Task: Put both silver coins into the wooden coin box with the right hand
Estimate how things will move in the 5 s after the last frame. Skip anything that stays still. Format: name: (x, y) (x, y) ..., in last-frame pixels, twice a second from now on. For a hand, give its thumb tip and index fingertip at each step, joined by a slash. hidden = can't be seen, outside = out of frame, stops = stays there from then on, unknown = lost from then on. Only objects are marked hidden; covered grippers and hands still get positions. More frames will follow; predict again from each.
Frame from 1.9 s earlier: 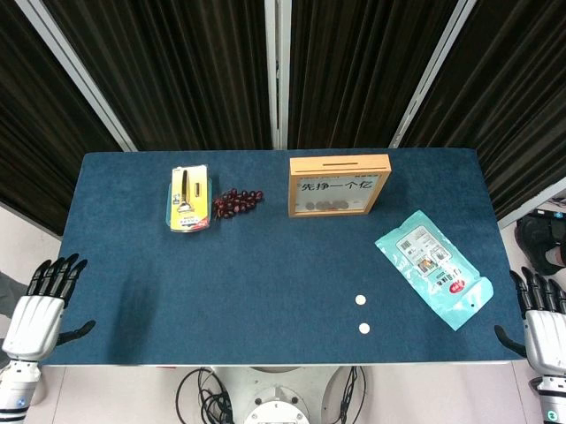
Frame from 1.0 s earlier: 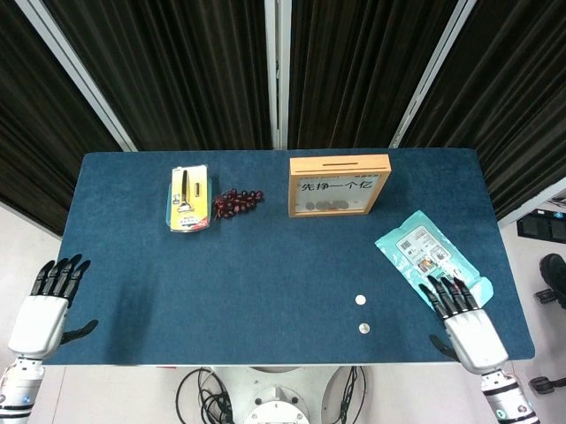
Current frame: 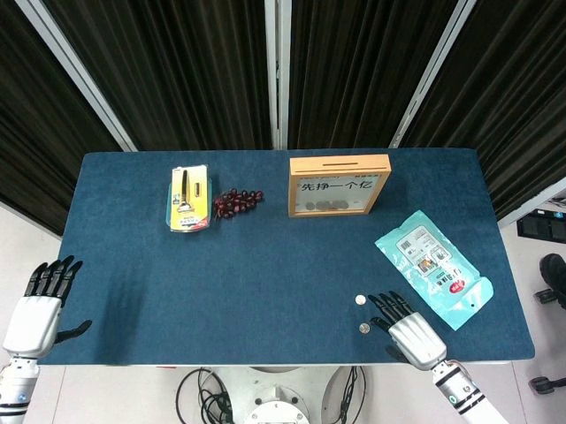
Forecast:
silver coin: (364, 329) (364, 329) (364, 329) (364, 329) (364, 329) (369, 333) (375, 337) (374, 338) (372, 339) (372, 341) (382, 321)
right robot hand: (386, 346)/(371, 320) (382, 344)/(365, 320) (380, 342)/(363, 321) (377, 341)/(362, 322) (375, 340)/(361, 323) (373, 338)/(364, 328) (376, 341)/(371, 334) (377, 342)/(369, 333) (375, 343)/(365, 330) (373, 343)/(368, 336) (384, 323)/(380, 318)

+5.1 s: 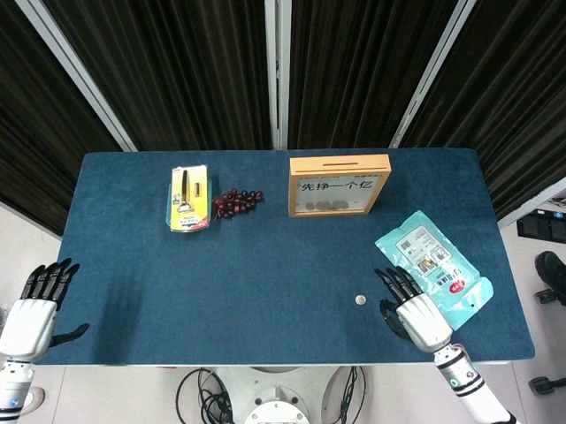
right robot hand: (386, 318)/(383, 314) (405, 223)/(403, 219) (373, 178)/(371, 172) (357, 167)/(356, 162) (354, 163)/(354, 158) (352, 165)/(352, 160) (349, 164)/(349, 143) (351, 179)/(345, 135) (365, 218)/(344, 177) (375, 284)/(353, 252) (375, 311)/(357, 287)

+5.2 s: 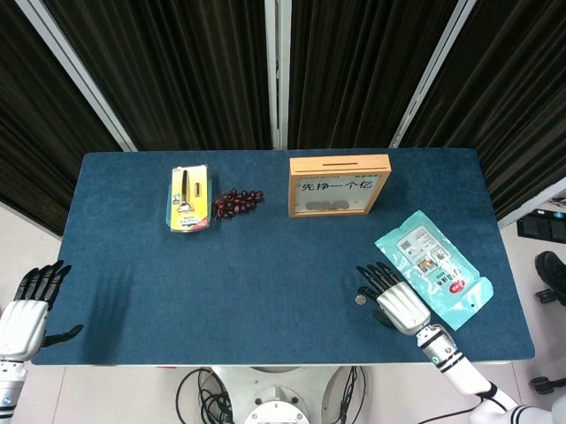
silver coin: (360, 299) (360, 299) (360, 300) (362, 301) (369, 304) (372, 306) (372, 306) (371, 307) (373, 302) hidden hidden
left robot hand: (82, 325)/(71, 265) (82, 325)/(70, 265) (82, 325)/(70, 265) (83, 326)/(71, 265) (84, 326)/(74, 266) (85, 326)/(75, 267) (85, 326)/(75, 267) (86, 327)/(76, 267) (86, 327)/(76, 267) (89, 327)/(81, 267) (94, 327)/(87, 267)
right robot hand: (373, 311)/(358, 291) (371, 309)/(358, 292) (369, 308)/(358, 295) (368, 306)/(358, 296) (372, 308)/(364, 299) (376, 310)/(364, 294) (375, 310)/(362, 292) (374, 309)/(367, 300) (374, 304)/(369, 299) (380, 248)/(375, 243) (386, 179)/(382, 175)

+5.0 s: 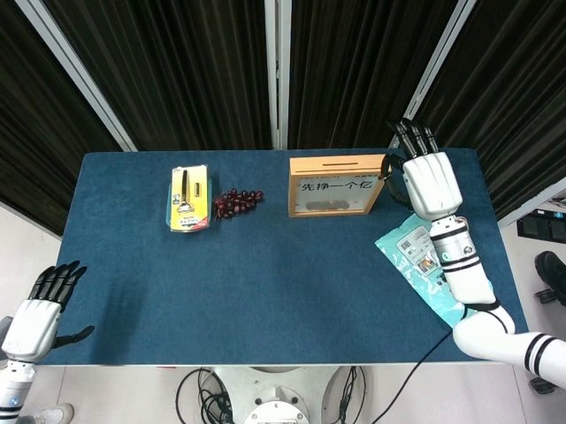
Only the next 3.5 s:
right robot hand: (386, 179)/(382, 175) (367, 164)/(365, 158) (353, 162)/(351, 157) (352, 163)/(350, 158) (352, 164)/(351, 160) (353, 165)/(352, 152) (368, 167)/(370, 122) (414, 183)/(419, 137)

